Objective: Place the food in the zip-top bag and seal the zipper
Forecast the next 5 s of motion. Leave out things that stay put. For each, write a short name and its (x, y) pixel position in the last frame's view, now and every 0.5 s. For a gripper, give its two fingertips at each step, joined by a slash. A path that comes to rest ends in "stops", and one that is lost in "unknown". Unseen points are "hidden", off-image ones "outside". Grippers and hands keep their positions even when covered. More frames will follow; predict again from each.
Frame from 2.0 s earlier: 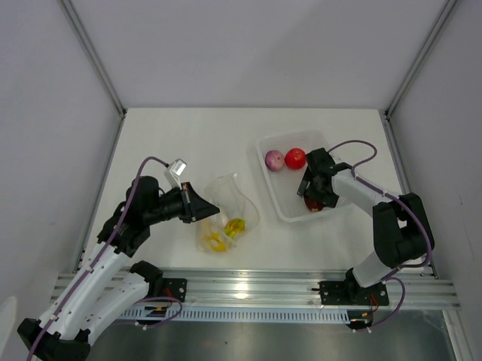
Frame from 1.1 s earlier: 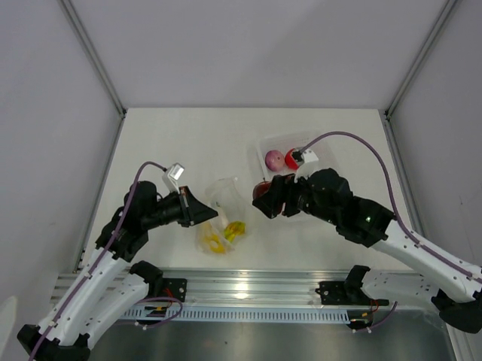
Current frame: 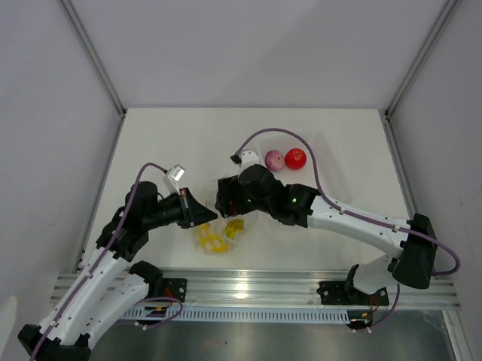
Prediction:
red tomato: (295, 159) (295, 159) hidden (295, 159) (295, 159) (295, 159) (295, 159) (298, 162) (297, 165) (272, 188) (249, 206)
robot's left gripper: (217, 215)/(217, 215) (217, 214)/(217, 214) (217, 214)/(217, 214) (217, 215)/(217, 215) (219, 208)/(219, 208) (221, 203)/(221, 203) (222, 202)/(222, 202) (221, 204)/(221, 204) (222, 210)/(222, 210) (222, 213)/(222, 213) (223, 215)/(223, 215)
robot's right gripper: (217, 205)/(239, 197) (220, 202)/(245, 193) (253, 175)/(280, 173) (294, 149)/(318, 159) (294, 148)/(315, 158) (289, 149)/(309, 160) (289, 152)/(305, 161) (291, 156)/(309, 164) (296, 150)/(316, 158) (254, 185)/(273, 186) (236, 200)/(256, 199)

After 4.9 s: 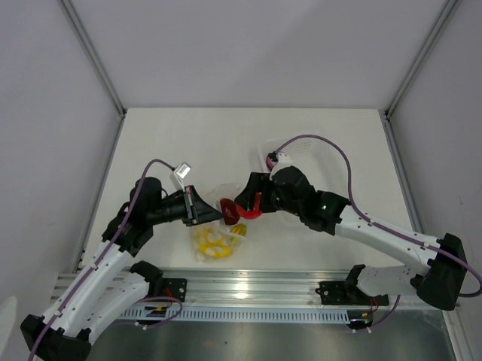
clear dotted zip-top bag: (224, 221) (223, 223) (223, 223) (224, 224) (224, 225) (223, 223) (222, 221) (221, 224) (221, 224) (220, 226) (218, 229)
red tomato: (249, 205) (244, 211) (244, 219) (247, 221) (247, 222) (246, 219) (245, 212) (243, 214) (243, 215) (242, 218) (243, 223)
purple onion: (276, 162) (276, 162) (276, 162) (276, 162) (276, 162) (276, 162) (276, 162) (276, 163) (276, 165) (280, 160) (258, 184)
robot's right gripper: (237, 200)/(256, 199) (230, 207)/(250, 205) (228, 208)/(252, 205) (236, 197)/(261, 195) (288, 147)/(312, 155) (278, 146)/(297, 154) (271, 151)/(286, 160) (267, 154)/(282, 163) (265, 158)/(278, 165) (272, 152)/(287, 158) (245, 174)/(262, 175)

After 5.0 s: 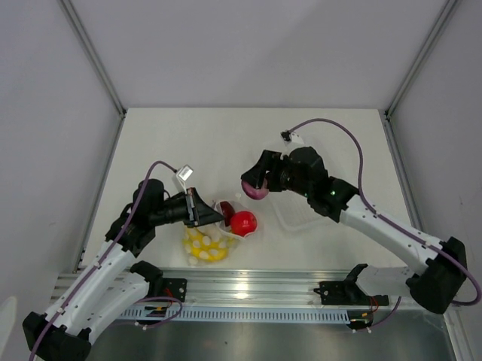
clear dotted zip-top bag: (218, 229) (218, 231) (216, 241) (217, 243) (219, 243) (221, 245) (221, 249) (218, 252) (219, 249) (221, 247) (220, 244)
dark red apple: (226, 214) (227, 215) (227, 220) (228, 221) (225, 222) (224, 225) (224, 228) (223, 232) (221, 230) (217, 225) (220, 223)
red tomato: (243, 223) (243, 224) (242, 224) (241, 225) (242, 224) (244, 228) (245, 233) (243, 239) (240, 241) (226, 240) (231, 237)
purple onion: (255, 187) (245, 221) (234, 222) (214, 237) (210, 243) (209, 245) (206, 248) (202, 250) (203, 252) (209, 250) (210, 250)
robot's left gripper: (223, 217)/(223, 217) (223, 219)/(223, 219) (222, 222)/(222, 222) (222, 223)/(222, 223) (221, 224)/(221, 224) (218, 225)/(218, 225) (217, 230)/(217, 230) (217, 232)/(217, 232) (214, 232)/(214, 232) (216, 233)/(216, 233) (211, 224)/(211, 224)
robot's right gripper: (244, 176)/(261, 177) (231, 214)/(248, 213) (220, 213)/(237, 213) (217, 211)/(239, 211) (240, 207)/(259, 206) (254, 207)/(266, 201) (243, 221)/(250, 214) (246, 222)/(246, 222) (244, 223)/(244, 223) (228, 220)/(228, 220) (229, 213)/(229, 213)

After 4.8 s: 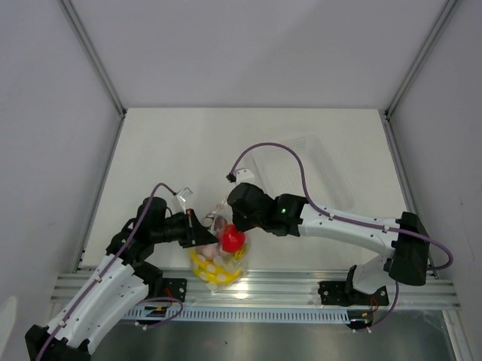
clear dotted zip-top bag: (219, 247) (220, 241) (226, 239) stops
dark red apple: (219, 224) (221, 222) (226, 220) (228, 218) (226, 217) (225, 217) stops
robot's left gripper: (217, 240)/(217, 240) (215, 236)/(215, 236) (210, 225)/(210, 225) (216, 232)/(216, 232) (221, 234)/(221, 234) (217, 233)/(226, 243) (218, 237)/(232, 249) (219, 233)/(237, 245) (214, 231)/(231, 241) (220, 236)/(238, 247) (221, 240)/(240, 248)

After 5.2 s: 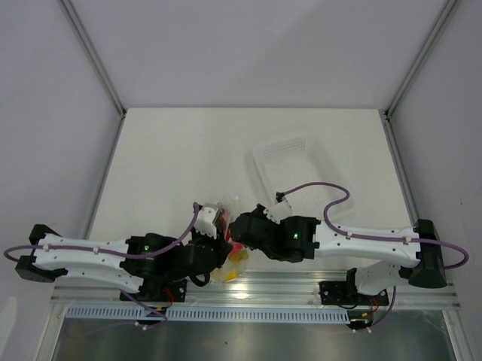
clear dotted zip-top bag: (228, 242) (225, 242) (213, 252) (203, 267) (198, 285) (198, 290) (199, 290) (206, 280) (221, 258) (222, 260) (241, 257)
dark red apple: (223, 220) (218, 221) (218, 227) (216, 242) (219, 261) (223, 266) (225, 268) (232, 261) (240, 244) (242, 249) (253, 259)
red tomato: (231, 242) (227, 241) (219, 250) (211, 267) (205, 287) (205, 291) (206, 292) (208, 284) (215, 263) (217, 261) (223, 251)
robot's left gripper: (225, 243)/(231, 245) (222, 243)/(222, 243) (211, 248)/(211, 248) (201, 267)/(201, 267) (194, 282)/(194, 282) (193, 286)/(193, 286) (194, 286)/(194, 286) (192, 275)/(192, 283) (191, 237)/(208, 257) (201, 215)/(221, 236) (212, 219)/(227, 247)
robot's right gripper: (230, 225)/(230, 225) (225, 220)/(232, 226) (228, 208)/(254, 206) (244, 245)/(252, 218) (244, 248)/(238, 219) (234, 248)/(222, 224) (222, 261)/(212, 248) (215, 256)/(215, 255) (213, 238)/(213, 238) (226, 237)/(226, 237) (228, 239)/(229, 238)

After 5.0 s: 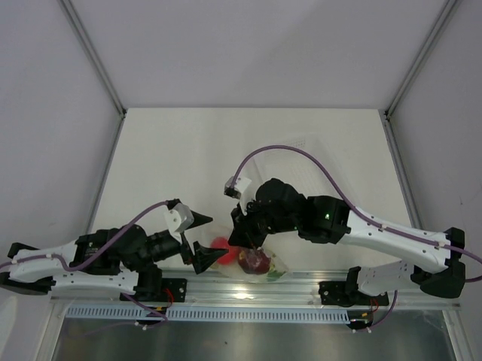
clear dotted zip-top bag: (243, 257) (245, 268) (244, 281) (240, 273) (229, 274) (226, 273) (224, 275) (224, 279) stops
dark red apple: (255, 260) (261, 265) (264, 277) (257, 272) (246, 270) stops
red tomato: (224, 250) (226, 267) (227, 282) (221, 274) (211, 275) (210, 275) (213, 277) (215, 279) stops
robot's left gripper: (214, 220)/(229, 248) (225, 229)/(235, 262) (238, 249)/(240, 277) (235, 265)/(235, 265) (225, 261)/(225, 261) (225, 263)/(225, 263) (222, 242)/(228, 260) (224, 230)/(231, 244) (232, 235)/(235, 242) (233, 239)/(235, 246) (234, 243)/(234, 243)
robot's right gripper: (229, 241)/(230, 240) (235, 252)/(236, 251) (238, 263)/(238, 262) (236, 260)/(238, 253) (235, 263)/(243, 239) (229, 249)/(229, 249) stops

